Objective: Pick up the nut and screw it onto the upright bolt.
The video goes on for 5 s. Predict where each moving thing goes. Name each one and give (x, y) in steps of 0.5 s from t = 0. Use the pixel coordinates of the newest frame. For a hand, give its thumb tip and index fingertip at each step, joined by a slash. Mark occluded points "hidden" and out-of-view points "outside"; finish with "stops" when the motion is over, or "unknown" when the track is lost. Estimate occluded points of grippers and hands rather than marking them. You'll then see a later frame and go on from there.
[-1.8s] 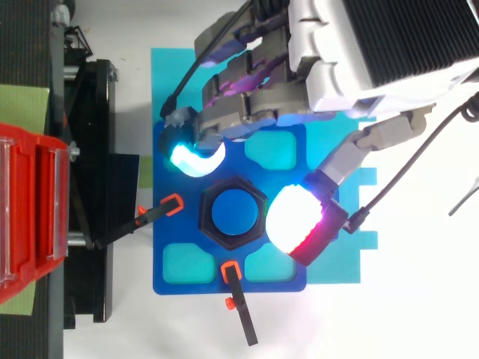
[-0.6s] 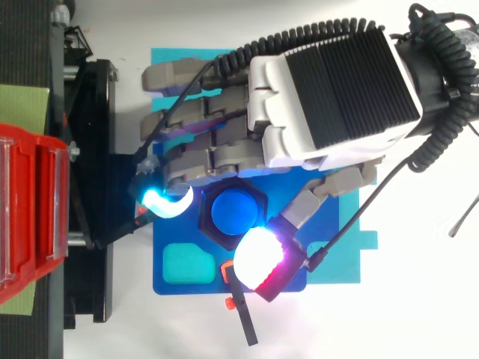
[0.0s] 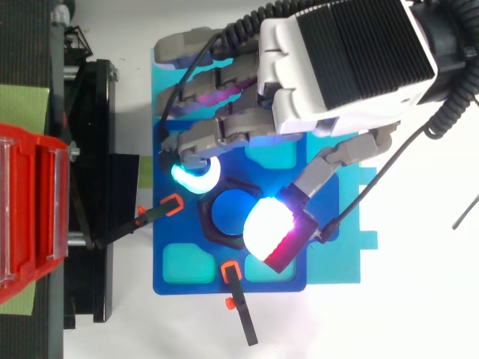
five-fingered robot hand: (263, 234)/(196, 181) (271, 215)/(222, 157) (285, 183)/(229, 128) (288, 182)/(188, 125) (282, 226)/(171, 174) (282, 240)/(177, 188) (285, 240)/(192, 187) (294, 211)/(219, 157) (298, 194)/(233, 139) (288, 226)/(199, 167) (277, 259)/(179, 197)

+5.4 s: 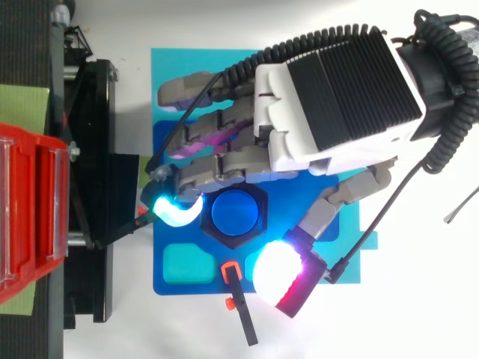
five-fingered robot hand: (272, 277)/(178, 214) (275, 263)/(189, 201) (288, 223)/(225, 164) (292, 211)/(218, 155) (289, 219)/(183, 164) (288, 249)/(166, 197) (288, 268)/(168, 214) (290, 267)/(173, 213) (292, 260)/(180, 207) (294, 253)/(186, 202) (299, 236)/(201, 183)

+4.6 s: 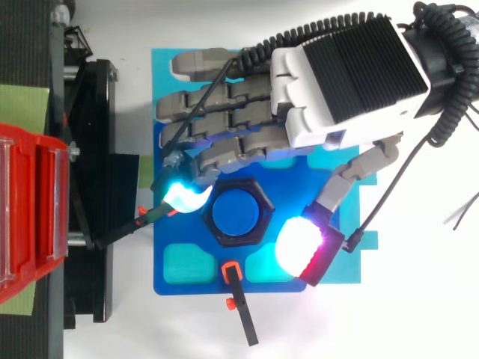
five-fingered robot hand: (294, 251)/(187, 200) (300, 232)/(205, 179) (304, 202)/(231, 153) (307, 187)/(230, 137) (302, 219)/(184, 168) (290, 252)/(175, 199) (288, 259)/(178, 208) (287, 253)/(180, 201) (290, 240)/(190, 190) (296, 226)/(207, 174) (299, 217)/(214, 163)

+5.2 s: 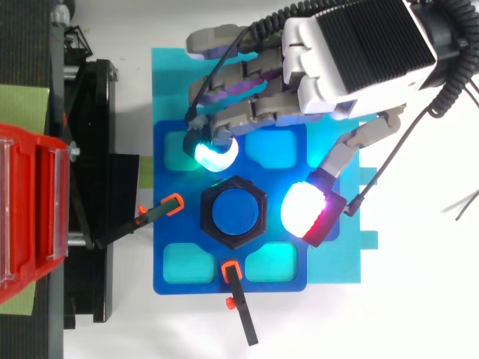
five-fingered robot hand: (299, 214)/(217, 159) (300, 210)/(224, 149) (298, 214)/(228, 161) (297, 218)/(225, 166) (295, 221)/(199, 160) (296, 244)/(186, 184) (298, 265)/(180, 209) (299, 254)/(189, 197) (301, 236)/(204, 177) (302, 223)/(219, 166) (301, 218)/(217, 160)

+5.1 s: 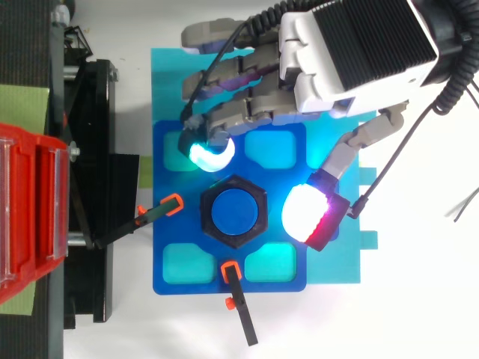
five-fingered robot hand: (301, 218)/(212, 159) (302, 230)/(175, 169) (295, 262)/(173, 202) (293, 270)/(174, 212) (294, 265)/(181, 207) (295, 251)/(192, 193) (298, 233)/(210, 174) (303, 219)/(228, 157) (303, 216)/(233, 160) (301, 229)/(188, 168) (294, 259)/(171, 198)

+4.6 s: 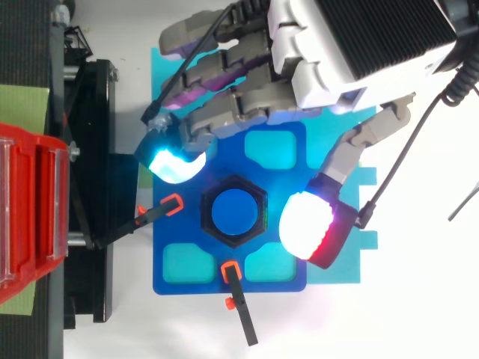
five-fingered robot hand: (301, 232)/(177, 170) (293, 265)/(169, 205) (290, 269)/(171, 210) (288, 265)/(175, 208) (286, 260)/(179, 206) (285, 251)/(189, 195) (289, 236)/(199, 182) (292, 225)/(210, 164) (293, 221)/(213, 162) (294, 224)/(210, 163) (316, 223)/(213, 156)

